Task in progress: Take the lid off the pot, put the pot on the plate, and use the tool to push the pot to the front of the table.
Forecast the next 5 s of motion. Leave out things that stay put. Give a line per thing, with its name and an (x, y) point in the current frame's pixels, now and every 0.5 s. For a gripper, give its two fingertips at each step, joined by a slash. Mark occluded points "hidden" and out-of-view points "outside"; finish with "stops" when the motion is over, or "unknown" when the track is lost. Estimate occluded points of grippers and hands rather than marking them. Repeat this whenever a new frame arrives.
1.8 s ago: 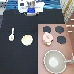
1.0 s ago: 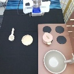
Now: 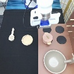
pink pot lid: (48, 37) (48, 37) (48, 37) (48, 37) (48, 37) (48, 38) (49, 35) (48, 29) (47, 25) (45, 25) (47, 25)
gripper: (39, 28)/(49, 27) (42, 35)/(52, 34) (44, 36)/(53, 36) (45, 37)/(53, 36) (46, 37)/(52, 37) (48, 37)/(49, 37) (48, 35)/(49, 35) (48, 28)/(49, 28) (46, 24)/(47, 24) (44, 24)/(45, 24) (46, 24)/(47, 24)

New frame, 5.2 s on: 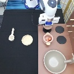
pink pot lid: (48, 25) (48, 27) (47, 28) stops
gripper: (47, 25)/(48, 25) (48, 27)/(48, 27) (47, 27)/(48, 27) (45, 26)/(51, 26) (46, 24)/(54, 24) (45, 25)/(54, 24) (42, 26)/(52, 26) (39, 33)/(47, 33) (39, 37)/(47, 37) (39, 38)/(46, 39) (40, 38)/(45, 38)

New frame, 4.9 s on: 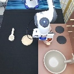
pink pot with cream handles: (48, 39) (47, 39) (47, 39) (46, 36) (45, 33) (38, 33) (31, 33) (25, 33) (25, 36) (26, 38) (27, 39)
gripper: (40, 38)/(45, 38) (42, 39)/(43, 39) (41, 38)/(43, 38) (41, 35)/(42, 35) (39, 33)/(40, 33) (33, 33)/(35, 33) (25, 32)/(26, 32) (18, 32)/(20, 32) (20, 35)/(21, 35) (21, 38)/(23, 38) (22, 39)/(24, 39)

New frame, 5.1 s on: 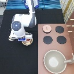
gripper: (23, 39)/(24, 39) (23, 38)/(24, 38) (22, 39)/(25, 39) (17, 35)/(25, 35) (12, 32)/(21, 32) (6, 30)/(14, 31) (3, 29)/(11, 29) (6, 30)/(13, 30) (8, 31)/(15, 31) (9, 30)/(16, 30) (10, 29)/(16, 29)

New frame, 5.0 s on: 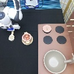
pink pot with cream handles: (27, 38) (27, 38) (27, 38) (27, 38) (27, 38) (27, 39) (27, 41) (26, 45) (25, 50) (24, 56) (23, 61)
round cream plate: (28, 40) (28, 40) (28, 40) (28, 40) (28, 40) (27, 41) (27, 42) (26, 46) (25, 52) (24, 57) (23, 62)
cream slotted spatula: (12, 35) (12, 35) (12, 34) (16, 29) (20, 25) (23, 25) (26, 30) (26, 34) (25, 39) (24, 43) (23, 48)
gripper: (10, 29)/(16, 29) (13, 30)/(14, 30) (13, 28)/(14, 28) (15, 23)/(16, 23) (18, 17)/(20, 17) (23, 19)/(25, 18) (26, 24)/(27, 24) (25, 28)/(27, 28) (24, 33)/(26, 32) (23, 37)/(25, 37) (22, 41)/(24, 40)

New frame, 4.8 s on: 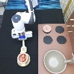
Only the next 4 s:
pink pot with cream handles: (23, 59) (22, 64) (21, 69) (20, 70) stops
round cream plate: (24, 60) (23, 65) (22, 69) (22, 70) stops
cream slotted spatula: (24, 46) (23, 50) (22, 54) (21, 54) (21, 50) (20, 43) (20, 39) (21, 37) (21, 35)
gripper: (23, 39)/(24, 39) (22, 43)/(24, 43) (21, 47)/(23, 46) (20, 48)/(22, 47) (19, 43)/(21, 43) (17, 38)/(19, 37) (16, 33)/(18, 33) (18, 32)/(20, 31) (16, 29)/(22, 29)

